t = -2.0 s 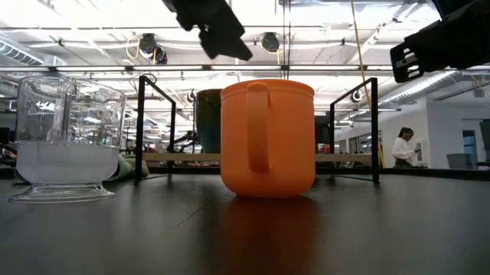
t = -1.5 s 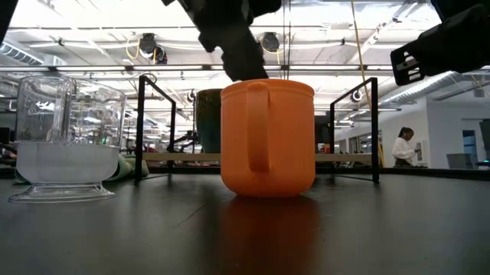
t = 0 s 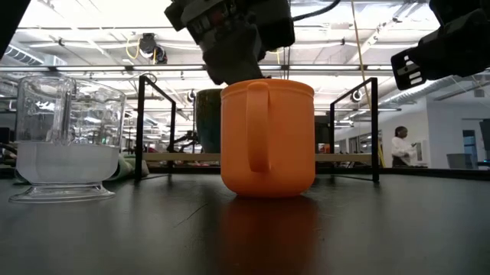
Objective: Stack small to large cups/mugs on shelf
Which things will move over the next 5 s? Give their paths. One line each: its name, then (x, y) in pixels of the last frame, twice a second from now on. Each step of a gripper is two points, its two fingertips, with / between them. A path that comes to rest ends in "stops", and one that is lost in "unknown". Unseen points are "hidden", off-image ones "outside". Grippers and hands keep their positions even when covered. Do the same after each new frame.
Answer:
orange plastic mug: (267, 138) (262, 132) (257, 126) (269, 73) (232, 58) (189, 43) (186, 36) (213, 10) (239, 5) (272, 22) (290, 48)
left gripper: (268, 115)/(243, 108) (265, 110)/(247, 107) (262, 105)/(250, 105) (259, 58)/(247, 61) (222, 41)/(211, 46) (178, 32)/(168, 38) (176, 34)/(168, 41) (206, 13)/(196, 20) (232, 6)/(224, 13) (266, 21)/(258, 27) (284, 46)/(276, 52)
right gripper: (393, 58)/(400, 89) (393, 59)/(400, 89) (393, 60)/(400, 90) (393, 62)/(401, 92) (393, 63)/(402, 93) (394, 64)/(403, 94) (397, 75)/(406, 104) stops

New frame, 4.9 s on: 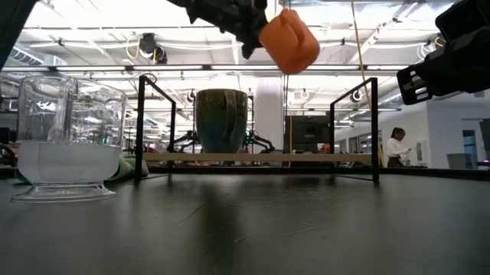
orange plastic mug: (289, 42) (293, 74) (284, 94) (277, 110) (280, 114) (282, 118) (284, 122) (285, 125) (286, 126) (283, 121) (286, 121)
left gripper: (283, 40)/(276, 46) (287, 70)/(279, 75) (276, 87)/(269, 90) (269, 102)/(262, 103) (272, 105)/(264, 107) (275, 109)/(267, 111) (276, 112)/(269, 114) (276, 116)/(269, 118) (278, 114)/(269, 116) stops

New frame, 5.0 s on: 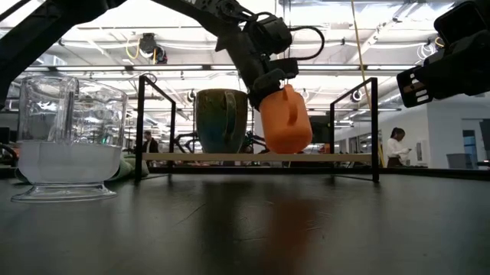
left gripper: (282, 113)/(269, 116) (273, 85)/(253, 86) (265, 57)/(236, 55) (248, 32)/(214, 31) (200, 16)/(165, 33) (154, 32)/(125, 59) (135, 54)/(109, 84) (129, 57)/(106, 88) (123, 54)/(105, 88) (118, 50)/(103, 88) (119, 50)/(103, 88)
right gripper: (398, 76)/(407, 106) (398, 76)/(407, 106) (398, 76)/(407, 106) (398, 76)/(406, 106) (397, 75)/(406, 106) (397, 72)/(405, 103) (397, 70)/(404, 101) (397, 71)/(405, 101) (393, 59)/(400, 90) (388, 45)/(393, 75) (333, 15)/(343, 50)

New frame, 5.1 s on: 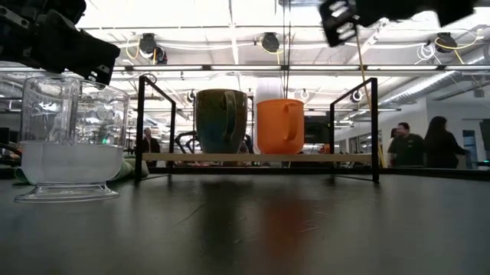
left gripper: (120, 50)/(103, 89) (120, 50)/(103, 89) (119, 57)/(101, 91) (119, 61)/(101, 93) (119, 64)/(100, 95) (116, 72)/(98, 99) (117, 73)/(99, 99) (115, 76)/(98, 101) (65, 44)/(98, 55) (103, 55)/(125, 34) (111, 98)/(138, 71)
right gripper: (319, 8)/(331, 45) (246, 2)/(259, 37) (228, 5)/(242, 38) (233, 1)/(243, 34) (290, 5)/(296, 35) (358, 24)/(356, 60) (380, 29)/(376, 73) (378, 36)/(381, 78) stops

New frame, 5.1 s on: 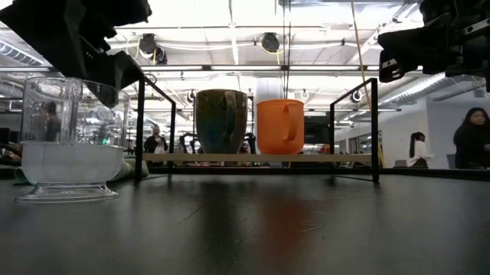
clear footed mug: (72, 137) (72, 137) (72, 137) (72, 137) (64, 125) (44, 95) (75, 44) (67, 60) (82, 67) (129, 56) (193, 65)
left gripper: (113, 107)/(140, 79) (114, 114)/(141, 84) (115, 122)/(142, 89) (116, 126)/(142, 92) (111, 118)/(139, 90) (100, 93)/(134, 82) (90, 42)/(132, 47) (76, 55)/(113, 66) (77, 62)/(101, 71) (115, 52)/(116, 60) (183, 51)/(174, 59)

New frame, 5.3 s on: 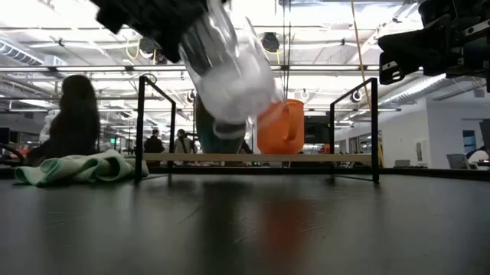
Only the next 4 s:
clear footed mug: (231, 70) (262, 115) (252, 128) (251, 131) (250, 134) (250, 137) (248, 136) stops
left gripper: (224, 50)/(208, 58) (269, 105)/(242, 98) (269, 120)/(242, 107) (272, 120)/(239, 106) (274, 121)/(236, 104) (276, 121)/(234, 103) (267, 85)/(227, 77) (259, 49)/(220, 52) (250, 12)/(214, 26)

